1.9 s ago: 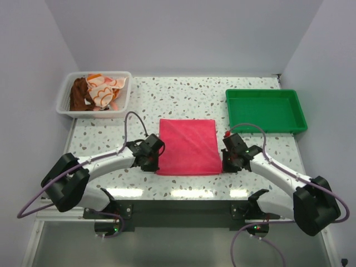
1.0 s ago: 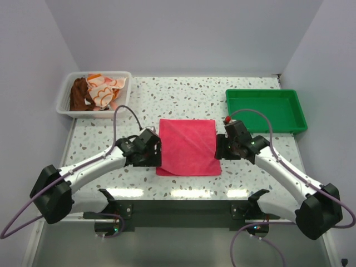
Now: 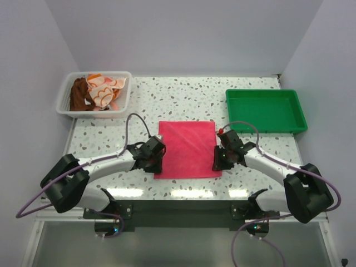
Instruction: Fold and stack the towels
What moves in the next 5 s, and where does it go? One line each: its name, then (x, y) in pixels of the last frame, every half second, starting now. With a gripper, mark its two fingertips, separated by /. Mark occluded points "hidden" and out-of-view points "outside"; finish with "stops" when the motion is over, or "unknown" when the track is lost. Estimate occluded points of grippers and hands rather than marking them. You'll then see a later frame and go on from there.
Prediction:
robot's left gripper: (157, 172)/(162, 172) (155, 156)/(167, 156) (154, 153)/(164, 153) (153, 157)/(162, 158) (153, 151)/(167, 151) (148, 120)/(161, 126) (158, 114)/(166, 122) (159, 118)/(166, 126) (160, 122)/(165, 128) (159, 123)/(162, 127) (160, 125)/(160, 125)
robot's right gripper: (212, 169)/(216, 169) (208, 144)/(212, 144) (201, 129)/(204, 128) (207, 127)/(210, 126) (206, 123)/(212, 121) (209, 120)/(215, 115) (208, 124)/(212, 120) (207, 126)/(209, 123) (208, 127)/(208, 127) stops

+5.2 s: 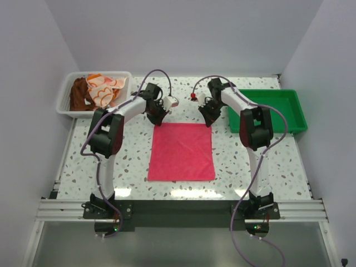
pink towel: (182, 152) (179, 140) (178, 147) (179, 150) (179, 151) (179, 152) stops
robot's left gripper: (160, 125)/(160, 125) (157, 111)/(157, 111) (151, 128)/(151, 128) (149, 138)/(149, 138) (149, 142)/(149, 142) (148, 142)/(148, 142) (149, 150)/(149, 150) (149, 149)/(149, 149) (149, 152)/(150, 152) (142, 150)/(154, 153) (151, 149)/(162, 150)
robot's right gripper: (208, 126)/(208, 126) (207, 115)/(207, 115) (207, 129)/(207, 129) (211, 138)/(211, 138) (210, 144)/(210, 144) (210, 146)/(210, 146) (209, 151)/(209, 151) (210, 151)/(210, 151) (211, 154)/(211, 154) (207, 166)/(213, 163) (201, 156)/(208, 154)

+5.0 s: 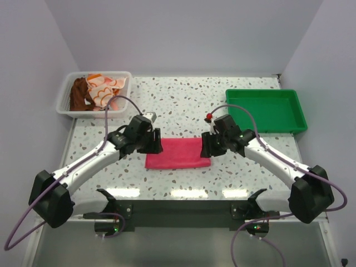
robot's left gripper: (151, 149)/(162, 150) (142, 163)/(154, 162) (147, 165)/(151, 165) (146, 160)/(147, 160) (144, 165)/(145, 165) (143, 165)/(145, 165) (136, 149)/(151, 147) (145, 158)/(155, 157) (151, 142)/(170, 144) (202, 155)/(215, 164) (203, 160)/(213, 169)
robot's right gripper: (201, 156)/(208, 154) (205, 157)/(213, 157) (204, 157)/(212, 157) (206, 159)/(214, 159) (199, 156)/(206, 156) (202, 166)/(207, 166) (198, 144)/(202, 144) (202, 143)/(206, 143) (216, 136)/(233, 139) (230, 146)/(248, 152) (229, 148)/(246, 154)

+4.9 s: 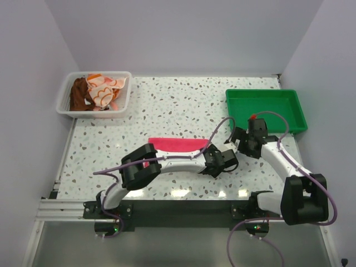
pink towel: (178, 154) (178, 154) (175, 152) (175, 153) (175, 154) (196, 135) (218, 116) (234, 115) (249, 114) (253, 113) (256, 112)
robot's left gripper: (203, 160)/(213, 169) (205, 163)/(207, 164) (200, 162)/(200, 162) (204, 158)/(204, 158) (202, 158)/(208, 161) (172, 135)/(190, 141) (129, 125)/(149, 127) (122, 131)/(142, 132) (122, 134)/(142, 135) stops
robot's right gripper: (229, 148)/(246, 154) (227, 147)/(244, 152) (210, 147)/(224, 155) (195, 145)/(205, 155) (197, 152)/(197, 152) (202, 131)/(203, 131) (236, 104)/(236, 104) (255, 105)/(256, 105) (266, 109)/(266, 108) (270, 106)/(271, 106) (276, 105)/(281, 103)

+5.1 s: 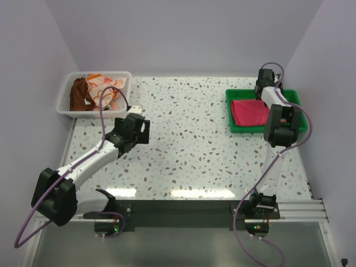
brown towel: (81, 96) (81, 96) (81, 96) (81, 96) (81, 96) (81, 97) (78, 94) (79, 80) (118, 86) (175, 137) (173, 141)
robot's left gripper: (124, 134)/(143, 136) (124, 134)/(143, 135) (123, 133)/(143, 134) (124, 125)/(144, 126) (89, 90)/(107, 82) (78, 105)/(90, 96) (85, 102)/(86, 101) (66, 71)/(67, 70) (130, 67)/(132, 66) (146, 138)/(164, 140) (140, 141)/(153, 138)
robot's right gripper: (277, 104)/(286, 101) (264, 98)/(267, 98) (237, 111)/(238, 111) (232, 106)/(242, 109) (209, 121)/(226, 120) (198, 132)/(214, 129) (197, 135)/(212, 132) (198, 136)/(213, 133) (203, 132)/(219, 128) (207, 136)/(224, 132) (193, 150)/(205, 146)

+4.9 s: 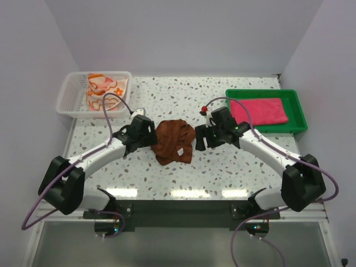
brown towel: (174, 141) (172, 142) (174, 142) (180, 138) (177, 126) (167, 117) (174, 137) (189, 145) (187, 141) (184, 140) (182, 140)
robot's left gripper: (142, 142)/(156, 139) (143, 142)/(153, 140) (142, 139)/(143, 138) (135, 127)/(135, 127) (129, 90)/(129, 90) (102, 69)/(103, 69) (153, 83)/(153, 83) (157, 76)/(174, 82) (145, 105)/(162, 105) (151, 122)/(166, 123) (149, 105)/(165, 107)
robot's right gripper: (196, 148)/(208, 144) (183, 155)/(193, 151) (190, 152)/(190, 152) (220, 145)/(220, 145) (238, 127)/(238, 127) (229, 135)/(229, 135) (229, 151)/(229, 151) (230, 148)/(242, 147) (207, 168)/(212, 167) (201, 185)/(205, 183) (167, 179)/(174, 175)

